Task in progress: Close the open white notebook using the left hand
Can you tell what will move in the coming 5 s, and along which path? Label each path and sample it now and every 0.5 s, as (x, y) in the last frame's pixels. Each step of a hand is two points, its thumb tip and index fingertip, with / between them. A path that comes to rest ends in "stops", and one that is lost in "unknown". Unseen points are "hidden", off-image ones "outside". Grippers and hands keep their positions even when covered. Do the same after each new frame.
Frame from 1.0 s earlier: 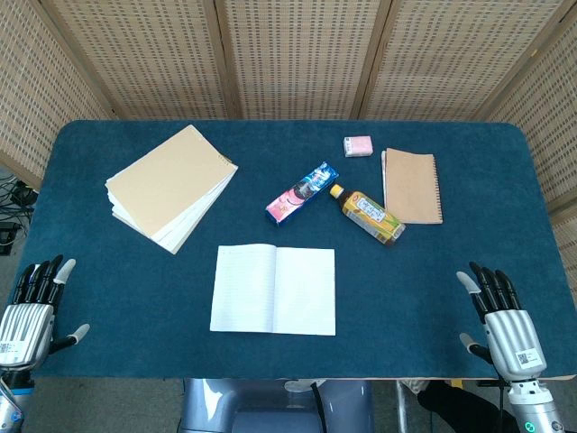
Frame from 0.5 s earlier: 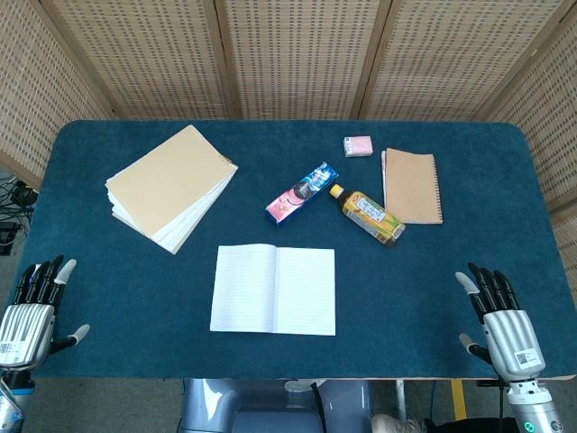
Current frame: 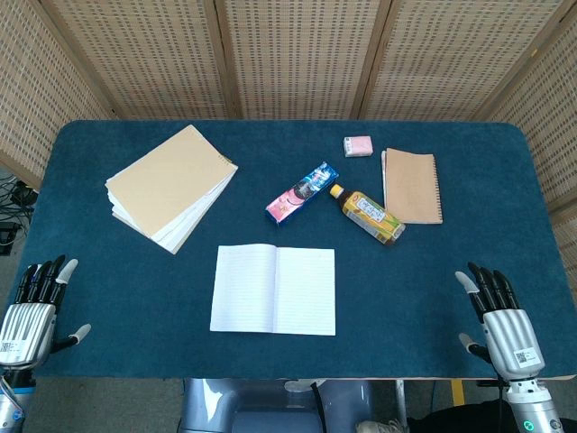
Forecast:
white notebook with yellow stripe: (273, 290) (273, 290) (273, 290) (273, 290) (273, 290) (273, 290) (273, 290) (274, 288) (278, 282) (282, 277) (287, 275)
left robot hand: (89, 327)/(76, 261) (121, 334)/(123, 269) (169, 340)/(188, 280) (199, 337)/(221, 284) (218, 336)/(242, 288) (225, 336)/(250, 291) (228, 335)/(253, 289) (229, 331)/(253, 287) (228, 323)/(252, 282) (233, 312)/(257, 273) (239, 305)/(261, 268)
right robot hand: (461, 336)/(456, 272) (461, 336)/(457, 272) (463, 334)/(461, 271) (466, 332)/(466, 269) (468, 331)/(471, 267) stops

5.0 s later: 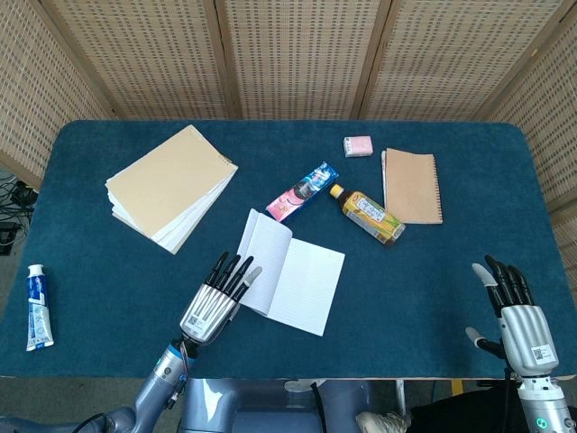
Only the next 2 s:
white notebook with yellow stripe: (287, 275) (297, 277) (304, 282) stops
left robot hand: (239, 305)/(261, 268) (254, 305)/(278, 271) (268, 317)/(301, 284) (265, 321)/(298, 288) (244, 316)/(270, 279)

